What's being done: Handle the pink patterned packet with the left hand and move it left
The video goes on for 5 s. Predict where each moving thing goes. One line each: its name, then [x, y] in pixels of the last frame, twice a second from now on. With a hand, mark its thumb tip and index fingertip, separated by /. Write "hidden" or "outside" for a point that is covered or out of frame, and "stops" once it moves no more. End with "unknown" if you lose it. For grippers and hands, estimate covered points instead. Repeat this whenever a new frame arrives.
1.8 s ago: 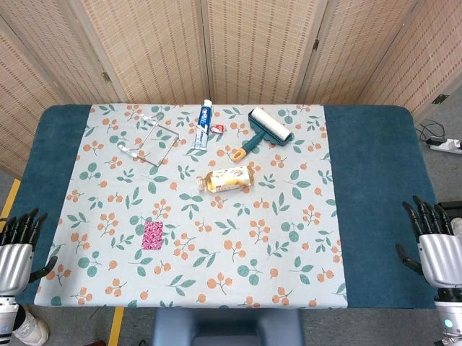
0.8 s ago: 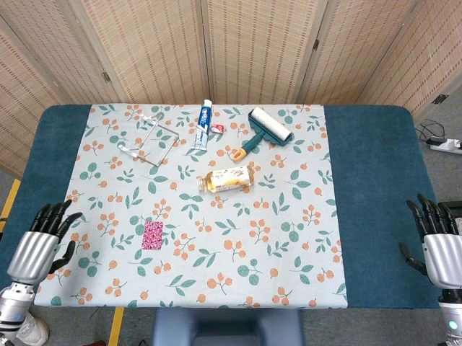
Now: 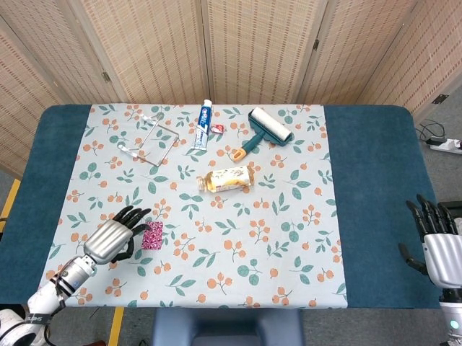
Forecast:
pink patterned card: [152, 235] [152, 235] [152, 235] [152, 235] [142, 235] [127, 235] hidden [121, 235] [121, 235] hidden hidden
pink patterned card: hidden hidden hidden hidden [144, 235] [144, 235] [144, 235] [144, 235] [144, 235] [141, 231] [138, 228]
left robot hand: [131, 240]/[149, 227] [141, 244]/[157, 231] [142, 244]/[157, 231] [143, 244]/[157, 232] [133, 245]/[146, 232] [114, 244]/[126, 231] [123, 245]/[135, 232] [133, 249]/[146, 236] [132, 255]/[146, 240] [132, 245]/[145, 227] [135, 236]/[146, 213]
right robot hand: [401, 244]/[406, 201] [398, 245]/[404, 203] [398, 246]/[405, 203] [398, 247]/[405, 204] [401, 247]/[407, 204] [403, 247]/[410, 204] [404, 247]/[411, 205] [405, 248]/[413, 206] [406, 249]/[414, 207] [406, 249]/[415, 207] [408, 249]/[418, 206]

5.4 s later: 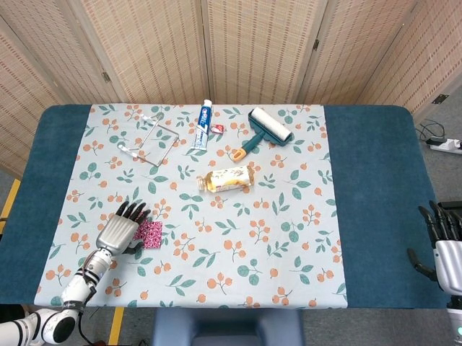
pink patterned card: [138, 228] [138, 228] [138, 227] [139, 222] [141, 215] [142, 209] stops
left robot hand: [142, 243]/[150, 210] [139, 241]/[148, 209] [139, 240]/[146, 208] [138, 235]/[143, 204] [136, 228]/[141, 197] [139, 224]/[144, 191] [137, 237]/[147, 204] [143, 246]/[155, 213] [147, 249]/[160, 218] stops
right robot hand: [409, 249]/[419, 207] [411, 250]/[421, 208] [412, 251]/[423, 209] [414, 252]/[425, 210] [415, 252]/[427, 210] stops

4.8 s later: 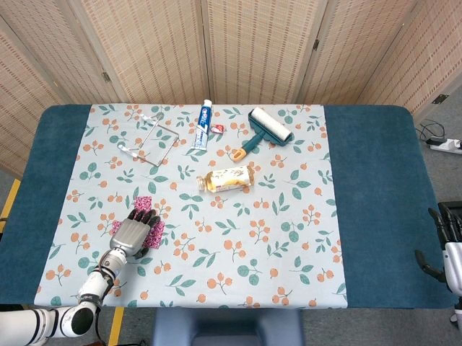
pink patterned card: [153, 234] [152, 233] [148, 232] [123, 234] [120, 235] stops
left robot hand: [148, 248]/[160, 218] [146, 245]/[157, 217] [141, 244]/[152, 216] [118, 247]/[124, 217] [115, 249]/[120, 219] [115, 249]/[121, 218] [116, 249]/[122, 217] [121, 247]/[128, 210] [134, 227]/[143, 193] stops
right robot hand: [417, 251]/[429, 209] [417, 251]/[429, 209] [418, 251]/[430, 209] [421, 247]/[434, 205] [422, 247]/[435, 205] [422, 248]/[435, 205] [422, 248]/[435, 206] [422, 248]/[435, 206] [424, 250]/[437, 208] stops

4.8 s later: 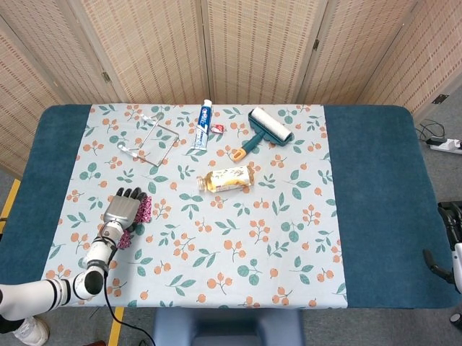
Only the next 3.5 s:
pink patterned card: [142, 209] [143, 210] [138, 211] [126, 222] [121, 232] stops
left robot hand: [136, 224]/[146, 194] [136, 225]/[146, 195] [131, 226]/[140, 195] [118, 239]/[127, 206] [114, 249]/[123, 216] [116, 251]/[124, 218] [115, 251]/[123, 217] [100, 238]/[101, 200]

